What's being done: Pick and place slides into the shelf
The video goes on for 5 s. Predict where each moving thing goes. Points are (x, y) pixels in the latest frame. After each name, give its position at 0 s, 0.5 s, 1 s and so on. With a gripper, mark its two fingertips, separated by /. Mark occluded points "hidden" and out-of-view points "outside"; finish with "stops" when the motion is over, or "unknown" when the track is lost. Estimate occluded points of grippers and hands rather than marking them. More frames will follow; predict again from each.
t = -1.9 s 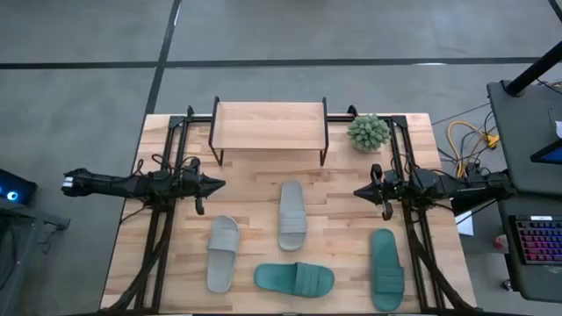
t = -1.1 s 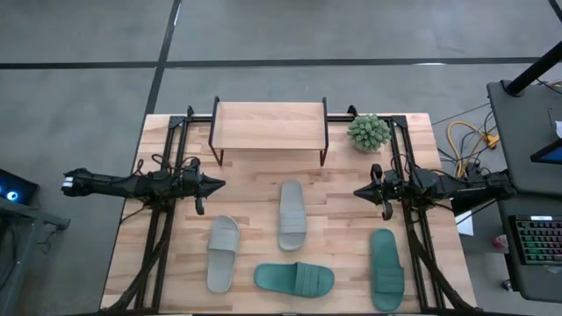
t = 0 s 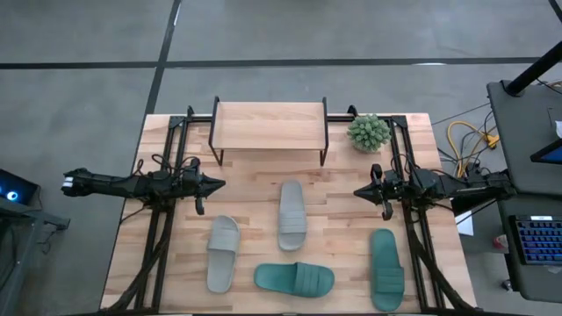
robot's left gripper: (225, 185)/(225, 185) (225, 185)/(225, 185) (225, 185)/(225, 185) (225, 185)/(225, 185) (225, 185)/(225, 185) (225, 183)/(225, 183) (225, 181)/(225, 181) (224, 177)/(224, 177) (225, 172)/(225, 172) (231, 169)/(231, 169) (247, 179)/(247, 179)
robot's right gripper: (353, 193)/(353, 193) (353, 193)/(353, 193) (353, 192)/(353, 192) (354, 191)/(354, 191) (353, 180)/(353, 180) (353, 180)/(353, 180) (354, 176)/(354, 176) (358, 171)/(358, 171) (368, 162)/(368, 162) (364, 157)/(364, 157) (348, 168)/(348, 168)

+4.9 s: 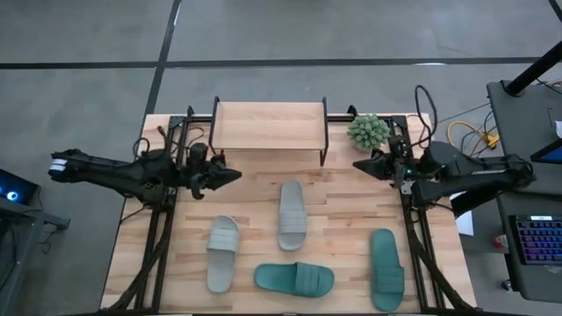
robot's left gripper: (243, 176)/(243, 176) (253, 183)/(253, 183) (251, 187)/(251, 187) (252, 197)/(252, 197) (254, 203)/(254, 203) (257, 222)/(257, 222) (253, 233)/(253, 233) (252, 235)/(252, 235) (250, 236)/(250, 236) (250, 237)/(250, 237) (247, 241)/(247, 241)
robot's right gripper: (351, 165)/(351, 165) (342, 177)/(342, 177) (336, 189)/(336, 189) (325, 195)/(325, 195) (320, 204)/(320, 204) (320, 208)/(320, 208) (314, 229)/(314, 229) (311, 237)/(311, 237) (313, 241)/(313, 234) (306, 243)/(305, 233) (301, 252)/(301, 237)

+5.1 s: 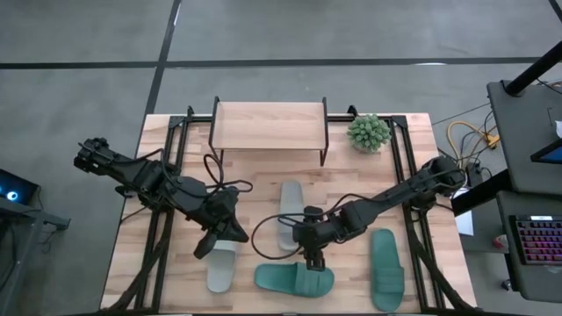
robot's right gripper: (299, 253)/(298, 238) (290, 248)/(291, 233) (292, 242)/(293, 227) (293, 234)/(294, 219) (295, 237)/(296, 222) (297, 238)/(298, 223) (297, 239)/(299, 224) (290, 241)/(293, 226) (291, 237)/(293, 223) (291, 233)/(293, 219) (289, 228)/(293, 214)

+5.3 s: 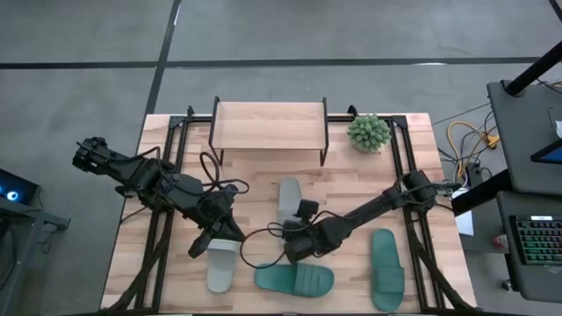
robot's left gripper: (244, 240)/(244, 240) (244, 240)/(244, 240) (244, 240)/(244, 240) (244, 240)/(244, 240) (244, 240)/(244, 240) (244, 240)/(244, 240) (244, 240)/(244, 240) (244, 240)/(244, 240) (246, 236)/(246, 236) (253, 227)/(253, 227) (260, 217)/(260, 217)
robot's right gripper: (290, 230)/(294, 216) (292, 229)/(295, 215) (291, 228)/(294, 215) (291, 223)/(294, 211) (290, 221)/(294, 210) (291, 217)/(292, 214) (292, 219)/(292, 218) (289, 219)/(290, 219) (292, 218)/(292, 217) (298, 207)/(298, 207) (300, 202)/(300, 201)

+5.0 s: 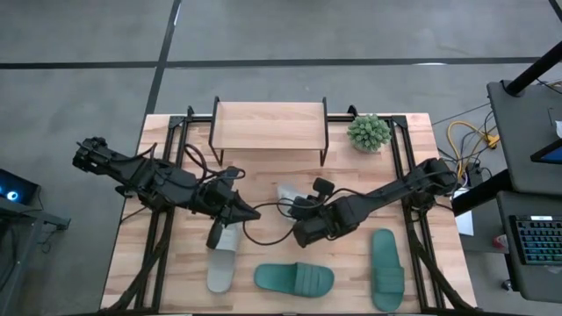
light grey slide sandal: (298, 205) (302, 199) (306, 183) (300, 173) (298, 160) (292, 156) (287, 154) (291, 156) (299, 175) (305, 191) (304, 196)
robot's left gripper: (260, 217)/(260, 217) (258, 217)/(258, 217) (246, 212)/(246, 212) (244, 208)/(244, 208) (246, 208)/(246, 208) (243, 207)/(243, 207) (238, 202)/(238, 202) (230, 195)/(230, 195) (229, 194)/(229, 194) (229, 192)/(229, 192) (230, 189)/(229, 195)
robot's right gripper: (300, 202)/(300, 201) (308, 191)/(308, 191) (313, 177)/(313, 177) (308, 169)/(309, 169) (311, 157)/(311, 157) (306, 153)/(307, 153) (300, 148)/(300, 147) (311, 150)/(311, 149) (324, 174)/(324, 173) (322, 183)/(322, 183) (320, 187)/(320, 187)

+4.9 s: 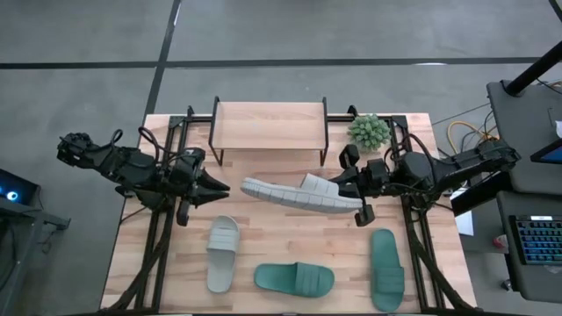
robot's left gripper: (230, 190)/(229, 194) (232, 185)/(230, 196) (242, 191)/(239, 203) (247, 192)/(245, 204) (249, 188)/(247, 200) (245, 181)/(244, 193) (247, 184)/(245, 197) (253, 192)/(250, 204) (258, 200)/(255, 213) (259, 200)/(256, 212) (260, 205)/(259, 209)

